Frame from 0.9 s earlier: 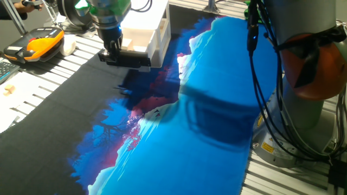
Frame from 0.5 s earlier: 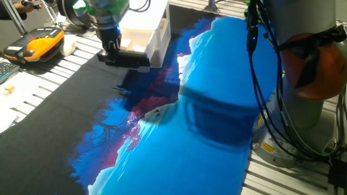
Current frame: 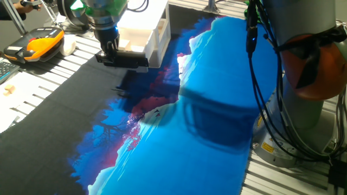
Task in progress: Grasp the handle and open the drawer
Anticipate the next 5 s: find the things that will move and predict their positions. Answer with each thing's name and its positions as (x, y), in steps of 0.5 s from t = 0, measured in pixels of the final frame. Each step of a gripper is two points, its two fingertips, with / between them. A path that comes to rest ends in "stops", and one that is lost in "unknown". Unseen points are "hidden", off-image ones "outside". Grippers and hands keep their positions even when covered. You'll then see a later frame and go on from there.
white drawer with black handle: (133, 42) (132, 42) (134, 43) (135, 44) (134, 45) (133, 47) (132, 49) stops
gripper: (113, 65)/(114, 64) (112, 66)/(112, 65) (113, 67)/(114, 66) (113, 67)/(114, 66) (111, 68)/(112, 67) (110, 70)/(111, 69) (109, 72)/(110, 71) (109, 72)/(110, 71) (109, 72)/(110, 71) (108, 72)/(110, 70) (108, 69)/(109, 68)

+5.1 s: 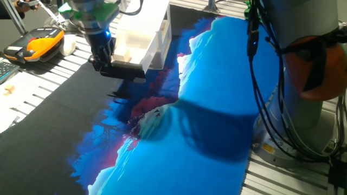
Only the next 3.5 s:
gripper: (108, 68)/(108, 68) (108, 65)/(108, 65) (109, 64)/(109, 64) (111, 63)/(111, 63) (113, 61)/(113, 61) (115, 57)/(115, 57) stops

